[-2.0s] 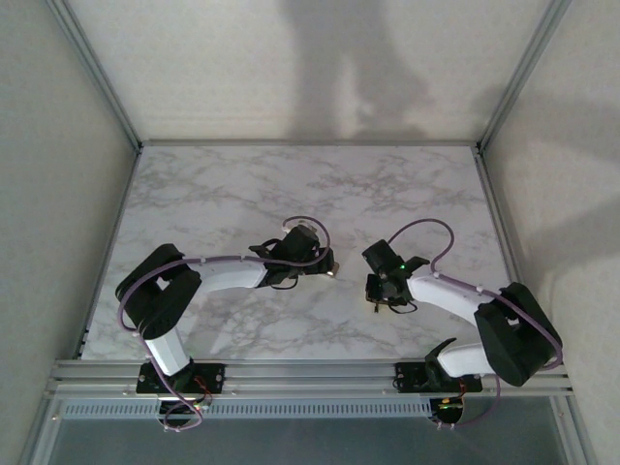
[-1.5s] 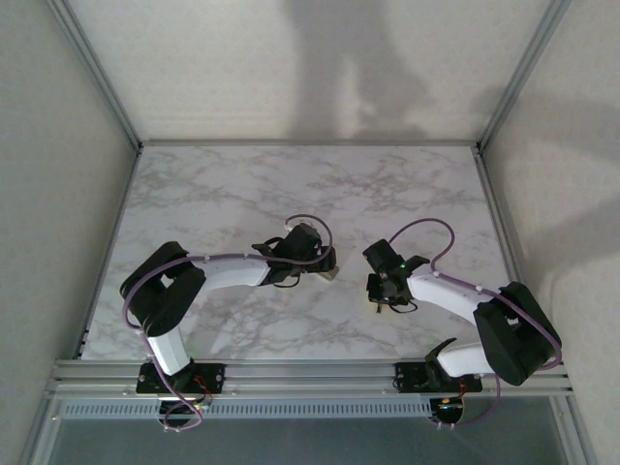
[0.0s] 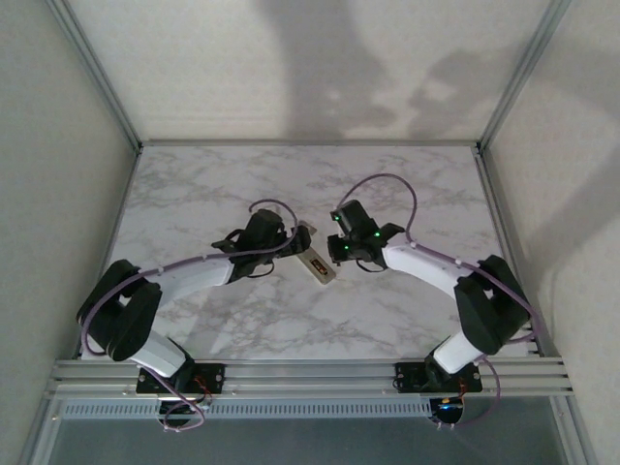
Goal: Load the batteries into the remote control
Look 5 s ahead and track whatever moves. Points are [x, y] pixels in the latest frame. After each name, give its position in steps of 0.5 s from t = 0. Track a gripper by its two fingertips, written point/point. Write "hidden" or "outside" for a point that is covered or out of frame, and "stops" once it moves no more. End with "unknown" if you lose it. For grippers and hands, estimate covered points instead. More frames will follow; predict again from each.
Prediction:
black and gold battery: [338, 260] [318, 261] [316, 263] [317, 264] hidden hidden hidden hidden [320, 268] stops
robot's left gripper: [274, 242]/[304, 235] [259, 248]/[287, 238] [257, 250]/[286, 240] [256, 252]/[285, 242] stops
robot's right gripper: [333, 248]/[337, 248] [309, 248]/[312, 246] [311, 249]/[314, 247] [311, 251]/[315, 249] [311, 260]/[316, 256] [309, 256]/[320, 250] [319, 267]/[328, 262] [313, 261]/[321, 257] [316, 260]/[319, 258] [316, 259]/[319, 257] [312, 256]/[315, 255]

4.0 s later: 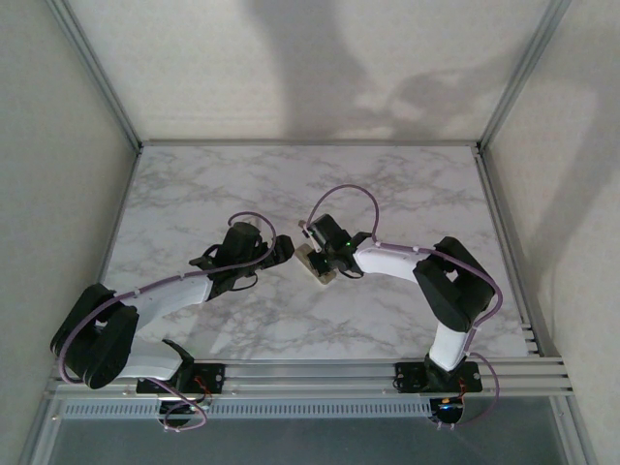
robot's left gripper: [260, 253]/[287, 244] [259, 254]/[287, 244] [259, 254]/[287, 245] [259, 254]/[287, 245] [259, 254]/[287, 245] [264, 251]/[290, 243] [296, 239]/[314, 237] [306, 242]/[321, 241] [309, 247]/[324, 247] [310, 251]/[324, 251] [313, 247]/[327, 246]
robot's right gripper: [316, 260]/[319, 258] [316, 259]/[319, 257] [312, 256]/[315, 255] [310, 256]/[315, 254] [310, 258]/[319, 253] [318, 262]/[332, 257] [331, 264]/[346, 268] [327, 263]/[342, 274] [328, 265]/[343, 278] [325, 269]/[339, 281] [326, 270]/[339, 282]

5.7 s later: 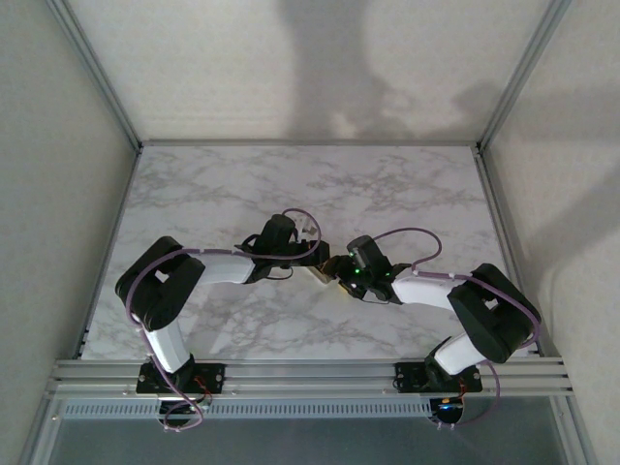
robot's left gripper: [315, 251]/[329, 251] [314, 252]/[329, 252] [314, 247]/[328, 247] [312, 247]/[326, 246] [310, 248]/[323, 247] [309, 248]/[322, 247] [309, 247]/[319, 246] [304, 242]/[312, 241] stops
robot's right gripper: [326, 271]/[339, 282] [326, 269]/[339, 280] [323, 265]/[336, 276] [323, 265]/[336, 275] [324, 266]/[336, 276] [325, 267]/[336, 276] [325, 263]/[340, 273] [320, 257]/[337, 268] stops

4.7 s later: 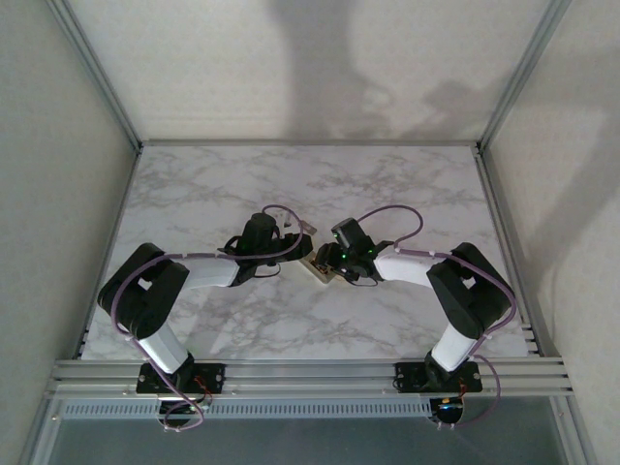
robot's left gripper: [304, 243]/[312, 242] [305, 244]/[312, 243] [297, 242]/[305, 240] [284, 243]/[292, 241] stops

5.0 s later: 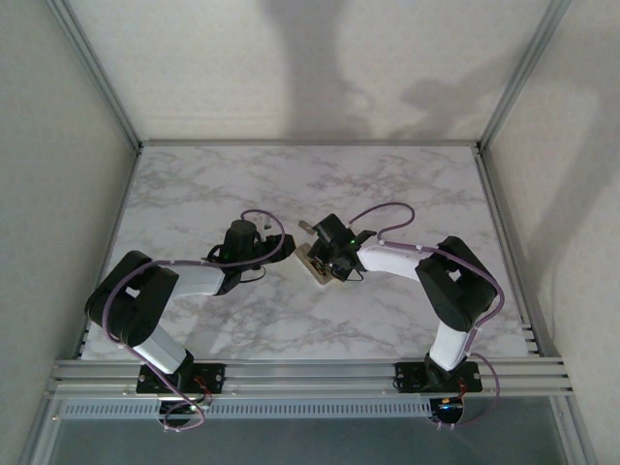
robot's left gripper: [286, 242]/[294, 241] [286, 242]/[294, 241] [285, 252]/[295, 251] [290, 241]/[301, 240] [297, 241]/[306, 240] [298, 241]/[307, 240] [298, 242]/[307, 241] [298, 242]/[307, 241] [306, 248]/[312, 248] [314, 250]/[316, 250] [316, 254]/[318, 254]
robot's right gripper: [316, 256]/[334, 269] [317, 257]/[334, 269] [314, 256]/[334, 270] [324, 268]/[342, 279] stops

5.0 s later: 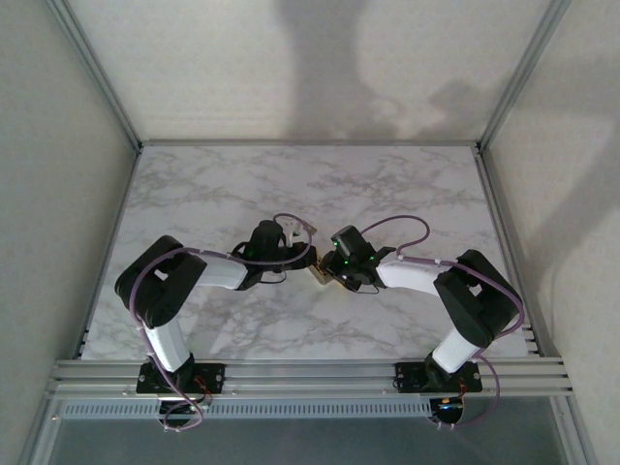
robot's right gripper: [325, 267]/[338, 277] [326, 267]/[338, 277] [326, 267]/[338, 277] [326, 267]/[338, 277] [326, 267]/[339, 277] [333, 270]/[348, 280] [331, 276]/[346, 285] stops

